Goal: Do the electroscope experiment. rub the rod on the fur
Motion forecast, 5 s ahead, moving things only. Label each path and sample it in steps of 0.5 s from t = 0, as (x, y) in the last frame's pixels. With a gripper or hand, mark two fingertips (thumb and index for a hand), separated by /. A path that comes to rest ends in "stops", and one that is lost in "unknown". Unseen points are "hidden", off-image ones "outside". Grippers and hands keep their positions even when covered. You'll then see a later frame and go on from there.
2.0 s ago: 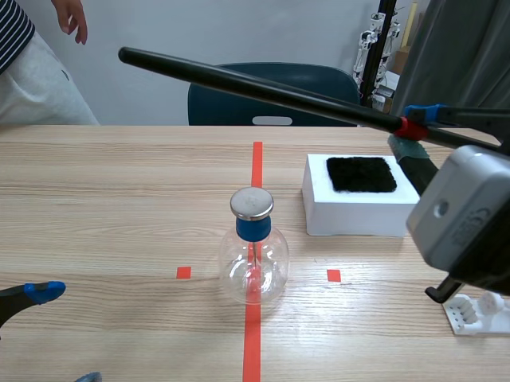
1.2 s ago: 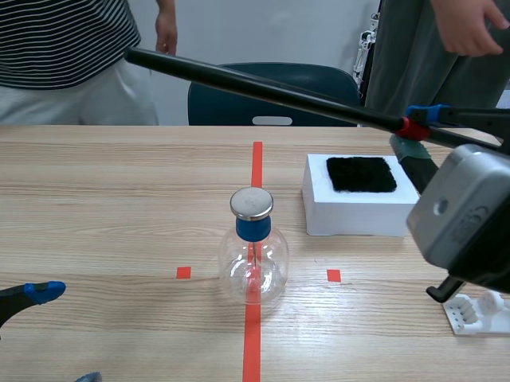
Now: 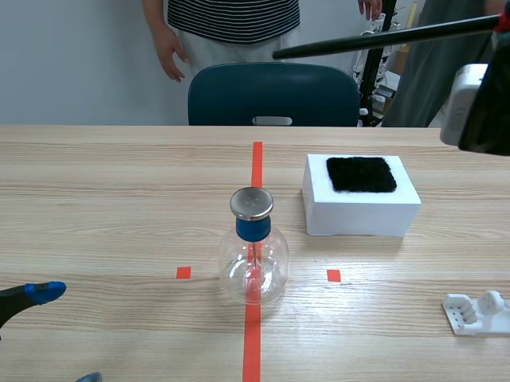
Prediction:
black rod with red tape band: (408, 36) (435, 77) (437, 116) (434, 138) (424, 139) (411, 132) (424, 134) (437, 136) (437, 137) (423, 135) (421, 135)
hand of person in striped shirt on the left: (188, 61)/(183, 77) outside outside outside outside outside outside (167, 57)/(168, 67) (180, 43)/(181, 55) (143, 52)/(145, 64) (60, 76)/(66, 88)
hand of person in striped shirt on the right: outside (308, 64)/(318, 71) (226, 73)/(235, 76) (175, 69)/(186, 76) outside outside outside (316, 65)/(329, 72) (297, 65)/(310, 74) (272, 64)/(287, 74) (222, 64)/(235, 71)
hand of person in grey trousers on the left: outside (61, 39)/(58, 51) (326, 44)/(318, 56) (408, 37)/(399, 48) (352, 32)/(345, 42) (284, 33)/(282, 45) (338, 37)/(331, 49) (392, 41)/(381, 53) (405, 53)/(390, 64) (441, 57)/(428, 65) (401, 8)/(394, 14)
hand of person in grey trousers on the right: (362, 13)/(374, 19) (375, 33)/(371, 41) outside outside outside (443, 35)/(449, 40) outside outside outside outside outside
robot's right gripper: (500, 15)/outside outside (508, 67)/(507, 58) (496, 106)/(493, 99) (487, 109)/(485, 101) (464, 94)/(461, 87) (480, 103)/(476, 96) (492, 102)/(488, 95) (488, 100)/(484, 94) (468, 99)/(465, 92) (473, 99)/(470, 93)

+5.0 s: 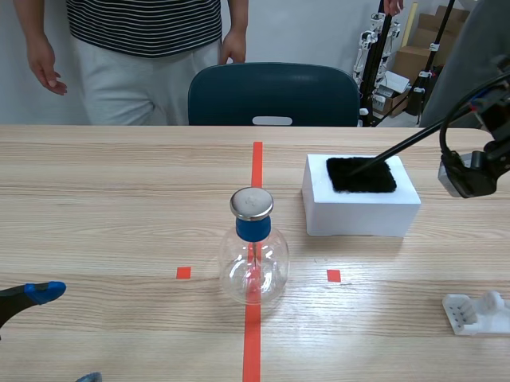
black rod with red tape band: (421, 135) (442, 138) (442, 134) (431, 135) (420, 137) (418, 134) (423, 128) (403, 90) (378, 134) (359, 198) (360, 199)
hand of person in striped shirt on the left: (60, 76)/(66, 88) outside outside outside outside outside (2, 99)/(10, 110) (52, 78)/(56, 88) outside outside outside
hand of person in striped shirt on the right: (222, 64)/(235, 71) (159, 76)/(166, 84) (115, 99)/(123, 108) (115, 94)/(123, 105) (115, 90)/(123, 101) (140, 87)/(148, 96) (181, 85)/(189, 89) (216, 72)/(226, 78) (192, 74)/(201, 81) (133, 94)/(142, 102) (111, 113)/(120, 121)
hand of person in grey trousers on the left: (401, 8)/(394, 14) (406, 29)/(392, 24) (285, 2)/(279, 4) outside outside outside (273, 11)/(269, 17) (347, 42)/(339, 49) (397, 49)/(386, 61) (465, 58)/(454, 72) outside
robot's right gripper: (473, 99)/(470, 93) (499, 102)/(496, 96) (493, 96)/(489, 89) (466, 100)/(463, 94) (482, 102)/(478, 95) (493, 104)/(490, 97) (483, 98)/(482, 89) outside (498, 154)/outside (466, 205)/(478, 192) (467, 206)/(478, 194)

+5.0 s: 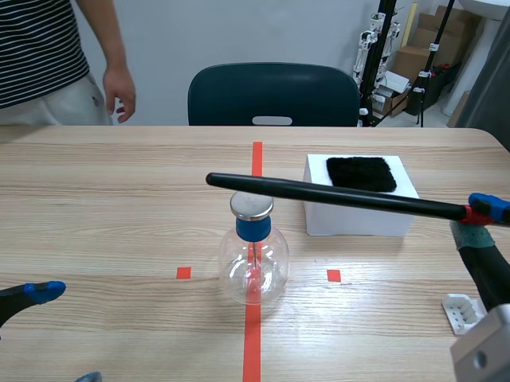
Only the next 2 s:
hand of person in striped shirt on the right: (111, 113)/(120, 121) (47, 103)/(60, 113) (49, 109)/(60, 119) outside outside

